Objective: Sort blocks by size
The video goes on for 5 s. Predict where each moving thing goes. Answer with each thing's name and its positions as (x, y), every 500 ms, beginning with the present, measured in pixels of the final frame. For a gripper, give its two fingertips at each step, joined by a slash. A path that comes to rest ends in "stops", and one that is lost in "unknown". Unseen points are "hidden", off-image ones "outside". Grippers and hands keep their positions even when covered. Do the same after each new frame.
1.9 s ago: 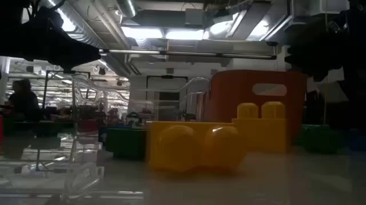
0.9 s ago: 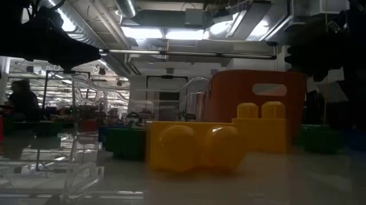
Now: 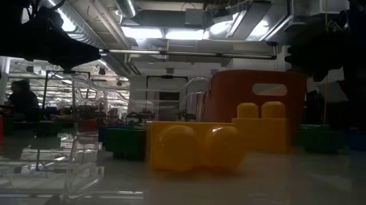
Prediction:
robot's left gripper: (100, 57)/(98, 53) (98, 45)/(100, 42) (88, 55)/(93, 52) (89, 83)/(94, 82) (86, 104)/(91, 104) (97, 100)/(101, 100) (102, 96)/(101, 98) (90, 102)/(81, 104) (91, 117)/(79, 120) (95, 125)/(83, 128) (93, 126)/(85, 127)

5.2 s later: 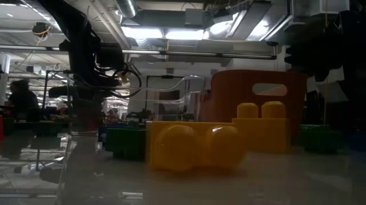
small red block: (89, 125) (98, 98) (107, 72) (119, 63) (133, 92) (143, 124) stops
small blue block: (356, 140) (356, 140) (356, 140) (356, 140) (356, 140) (356, 140) (356, 140) (356, 140) (356, 140) (356, 140) (349, 132)
robot's left gripper: (91, 126)/(85, 127) (97, 109)/(93, 110) (107, 73)/(107, 71) (125, 65)/(122, 58) (135, 85)/(134, 80) (144, 92)/(146, 87) (154, 70)/(155, 64) stops
robot's right gripper: (288, 48)/(286, 56) (288, 48)/(286, 56) (288, 48)/(286, 56) (288, 47)/(286, 55) (296, 28)/(292, 38) (303, 19)/(298, 29) (316, 43)/(312, 51) (348, 98)/(345, 100) (358, 116)/(353, 114) (357, 128)/(351, 125) (357, 137)/(353, 135)

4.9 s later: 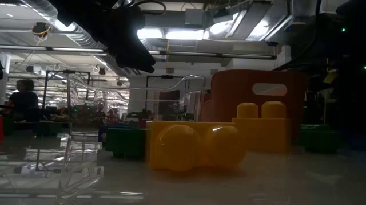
small blue block: (356, 140) (323, 102) (290, 64) (258, 35) (229, 44) (199, 54) (182, 59) (182, 60) (182, 63) (182, 62) (184, 65)
robot's left gripper: (153, 71)/(154, 64) (154, 70)/(154, 64) (154, 68)/(154, 62) (150, 43)/(149, 33) (140, 30)/(133, 16) (127, 28)/(111, 6) (161, 31)/(164, 25) (177, 48)/(184, 43) (169, 66)/(173, 63) (171, 47)/(175, 42) (174, 66)/(179, 63)
robot's right gripper: (357, 137)/(352, 134) outside/(365, 129) outside (235, 9)/(230, 16) (187, 51)/(185, 55) (175, 41)/(175, 48) (178, 49)/(178, 55) (178, 49)/(178, 55) (178, 50)/(178, 56) (178, 48)/(178, 54) (179, 52)/(179, 57)

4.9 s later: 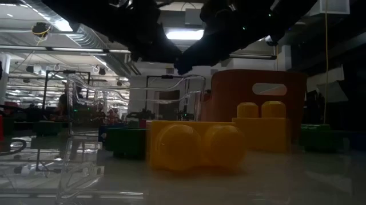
small blue block: (112, 135) (112, 135) (112, 135) (112, 135) (112, 135) (112, 135) (113, 135) (119, 133) (124, 128) (141, 86) (162, 50)
robot's left gripper: (176, 62)/(182, 58) (165, 78)/(169, 77) (173, 54)/(178, 49) (168, 75)/(172, 74) (153, 31)/(146, 14) (112, 84)/(96, 74) (117, 122)/(107, 128) (115, 136)/(107, 144) (121, 136)/(119, 139) (139, 97)/(138, 93) (170, 49)/(171, 45)
robot's right gripper: (178, 51)/(178, 56) (178, 50)/(179, 56) (178, 47)/(177, 53) (177, 44)/(176, 51) (187, 27)/(185, 36) outside/(197, 9) outside/(199, 2) outside/(200, 4) outside/(201, 0) outside (315, 10)/(285, 29)

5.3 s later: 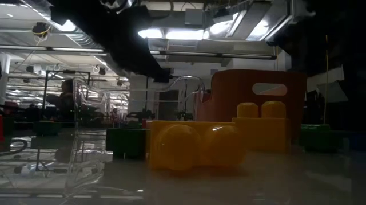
green block: (321, 140) (321, 140) (321, 140) (321, 140) (321, 140) (321, 140) (321, 140) (318, 130) (315, 117) (293, 89) (207, 29)
red-orange basket: (254, 107) (259, 106) (264, 106) (268, 106) (272, 106) stops
robot's left gripper: (161, 78)/(163, 76) (159, 81)/(164, 78) (160, 81)/(164, 77) (160, 81)/(164, 77) (160, 81)/(164, 77) (159, 81)/(164, 77) (159, 80)/(162, 76) (155, 84)/(157, 81) (155, 84)/(156, 82) (156, 66)/(157, 62) (141, 33)/(139, 24)
robot's right gripper: (344, 48)/(308, 64) (349, 117)/(314, 119) (347, 118)/(313, 119) (337, 86)/(306, 92) (340, 81)/(315, 87) (314, 100)/(322, 107) (312, 116)/(334, 124) (297, 121)/(320, 129) (300, 144)/(314, 148) (302, 84)/(313, 88) (191, 22)/(198, 25)

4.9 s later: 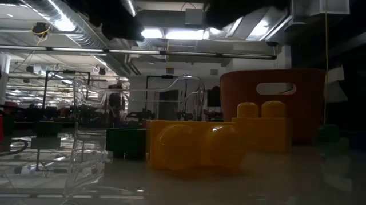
green block: (216, 18) (171, 70) hidden hidden hidden hidden hidden hidden hidden hidden hidden
large red block: (1, 128) (1, 128) (1, 128) (1, 128) (1, 128) hidden (38, 80) (165, 14) (228, 30) hidden hidden
robot's left gripper: (144, 39)/(143, 31) (125, 34)/(119, 26) (67, 56)/(45, 46) (28, 72)/outside (11, 114)/outside outside (20, 102)/(19, 102) (171, 7)/(171, 7) (237, 47)/(237, 46) (240, 46)/(244, 46) (186, 43)/(183, 40)
robot's right gripper: (206, 17)/(214, 22) (165, 46)/(173, 51) (165, 54)/(173, 60) (162, 44)/(169, 50) (163, 16)/(169, 27) outside outside outside outside outside (279, 34)/(289, 46)

